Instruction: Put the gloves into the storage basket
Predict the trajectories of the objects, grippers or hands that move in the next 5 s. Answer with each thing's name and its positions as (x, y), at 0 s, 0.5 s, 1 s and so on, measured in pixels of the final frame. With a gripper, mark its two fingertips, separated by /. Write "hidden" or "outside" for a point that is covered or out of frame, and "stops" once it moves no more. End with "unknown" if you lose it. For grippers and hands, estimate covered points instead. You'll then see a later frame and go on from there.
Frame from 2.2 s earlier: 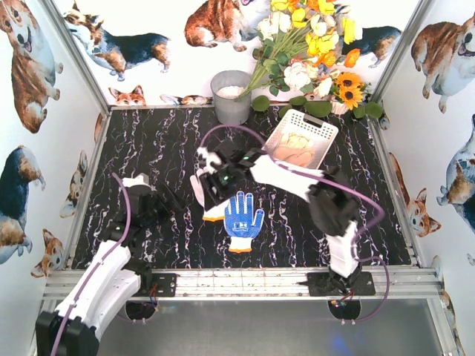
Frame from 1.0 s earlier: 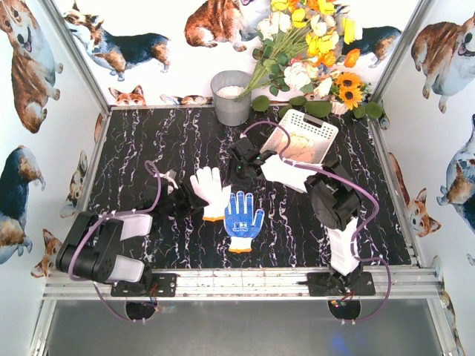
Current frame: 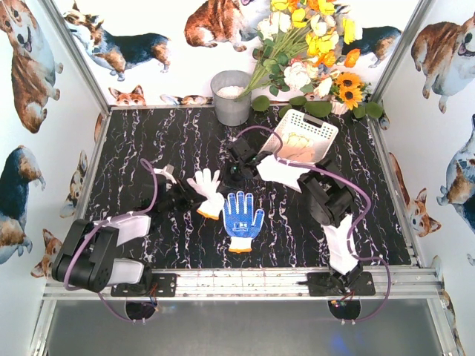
white glove with orange cuff: (208, 194) (230, 196) (241, 201) (243, 209) (241, 214) (240, 219) stops
robot's left gripper: (207, 198)/(207, 198) (229, 197)/(229, 197) (235, 204)/(235, 204) (237, 216)/(237, 216) (235, 226)/(235, 226) (233, 230)/(233, 230) (232, 233)/(232, 233) (232, 236)/(232, 236) (226, 232)/(234, 227) (242, 235)/(245, 234) (245, 239)/(248, 238)
robot's right gripper: (218, 190)/(218, 190) (240, 179)/(240, 179) (258, 194)/(258, 194) (259, 201)/(259, 201) (257, 210)/(257, 210) (255, 212)/(255, 212) (256, 217)/(256, 217) (258, 219)/(258, 219) (257, 209)/(267, 210) (258, 221)/(259, 221) (263, 214)/(264, 214)

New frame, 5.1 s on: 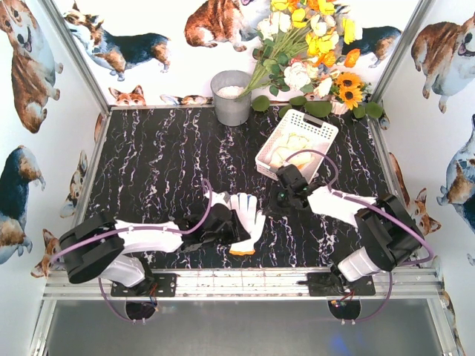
robot's left gripper: (245, 237)/(250, 236) (228, 231)/(244, 226) (226, 241)/(235, 237) (232, 245)/(232, 245) (235, 246)/(235, 246) (229, 248)/(238, 242) (233, 248)/(243, 240) (236, 248)/(248, 236) (238, 247)/(249, 233) (235, 240)/(244, 228) (230, 239)/(239, 228)
robot's right gripper: (263, 213)/(265, 214) (259, 220)/(266, 223) (252, 245)/(261, 249) (246, 246)/(254, 250) (248, 247)/(253, 250) (252, 248)/(252, 248) (250, 242)/(250, 242) (250, 238)/(250, 238) (249, 236)/(249, 236) (251, 238)/(251, 239) (250, 239)/(250, 240)

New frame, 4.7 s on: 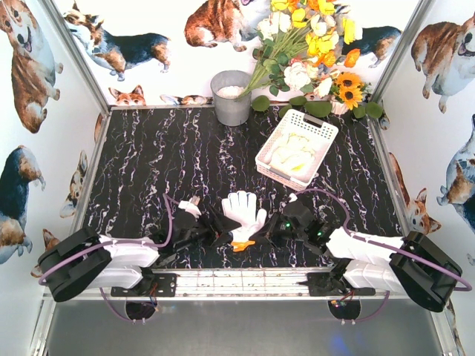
white glove with orange cuff: (243, 219) (242, 218) (241, 217) (241, 216) (240, 214) (239, 214) (237, 214) (235, 215) (233, 216) (233, 219) (257, 183)
blue dotted glove: (243, 220) (242, 219) (241, 218) (241, 217) (240, 215) (240, 215) (238, 215) (236, 217) (235, 218) (236, 221) (260, 185)
robot's left gripper: (232, 236)/(240, 225) (231, 242)/(242, 229) (235, 241)/(246, 227) (238, 234)/(246, 222) (240, 224)/(242, 220) (239, 223)/(239, 223) (237, 223)/(237, 223) (237, 223)/(237, 223) (236, 221)/(236, 221) (234, 222)/(234, 222) (254, 188)/(254, 188)
robot's right gripper: (251, 238)/(251, 238) (249, 238)/(249, 238) (247, 234)/(247, 234) (246, 232)/(246, 232) (245, 232)/(245, 232) (243, 225)/(249, 234) (244, 219)/(251, 233) (237, 217)/(242, 229) (236, 216)/(239, 223) (238, 214)/(238, 215) (252, 175)/(252, 176)

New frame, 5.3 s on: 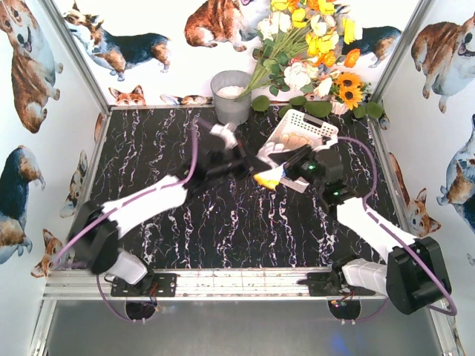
white glove with orange cuff: (270, 164) (293, 151) (294, 139) (292, 143) (290, 149) (286, 151) stops
blue dotted glove: (272, 166) (295, 154) (296, 142) (294, 146) (292, 152) (289, 155) (288, 156) (289, 158) stops
robot's left gripper: (271, 166)/(271, 166) (295, 147)/(295, 147) (295, 138)/(295, 138) (293, 146)/(293, 146) (285, 153)/(288, 153) (277, 144)/(284, 146) (278, 143)/(281, 144) (282, 161)/(283, 161) (283, 159)/(284, 159) (284, 159)/(287, 160) (285, 154)/(288, 155)
robot's right gripper: (270, 156)/(270, 157) (294, 145)/(294, 145) (295, 133)/(295, 134) (294, 140)/(295, 140) (291, 146)/(291, 146) (286, 148)/(286, 148) (286, 149)/(287, 149) (286, 150)/(289, 152) (292, 140)/(301, 143) (300, 152)/(310, 157) (293, 158)/(304, 166)

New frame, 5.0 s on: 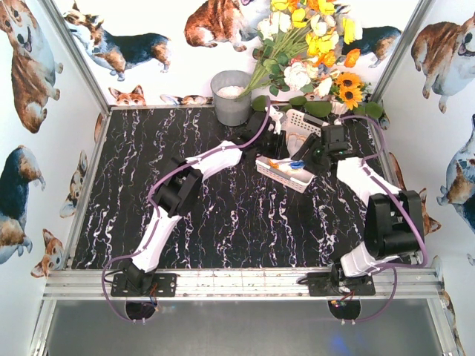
robot's left gripper: (285, 154)/(288, 155) (285, 156)/(287, 157) (284, 158)/(286, 158) (282, 159)/(283, 159) (279, 153)/(284, 154) (273, 132)/(281, 134) (285, 149)/(286, 149) (283, 159)/(283, 159) stops
robot's right gripper: (293, 158)/(304, 166) (292, 159)/(303, 169) (294, 162)/(297, 164) (294, 155)/(295, 156) (290, 155)/(298, 161) (297, 148)/(311, 156) (296, 140)/(308, 147) (288, 147)/(296, 153) (284, 146)/(290, 150) (283, 142)/(285, 144) (289, 141)/(290, 142)

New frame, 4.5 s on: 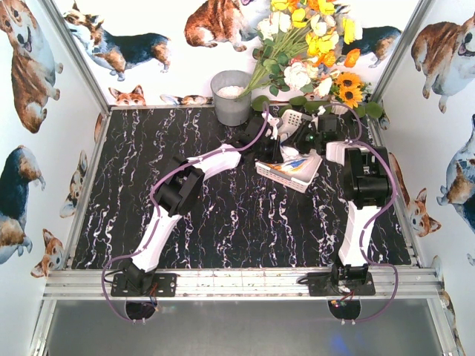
robot's right gripper: (283, 142)/(285, 144) (289, 141)/(290, 142) (295, 138)/(302, 142) (299, 126)/(307, 129) (284, 141)/(287, 142) (289, 138)/(292, 139) (291, 132)/(296, 134) (287, 137)/(292, 139) (290, 138)/(296, 141) (288, 137)/(288, 137) (284, 132)/(284, 132)

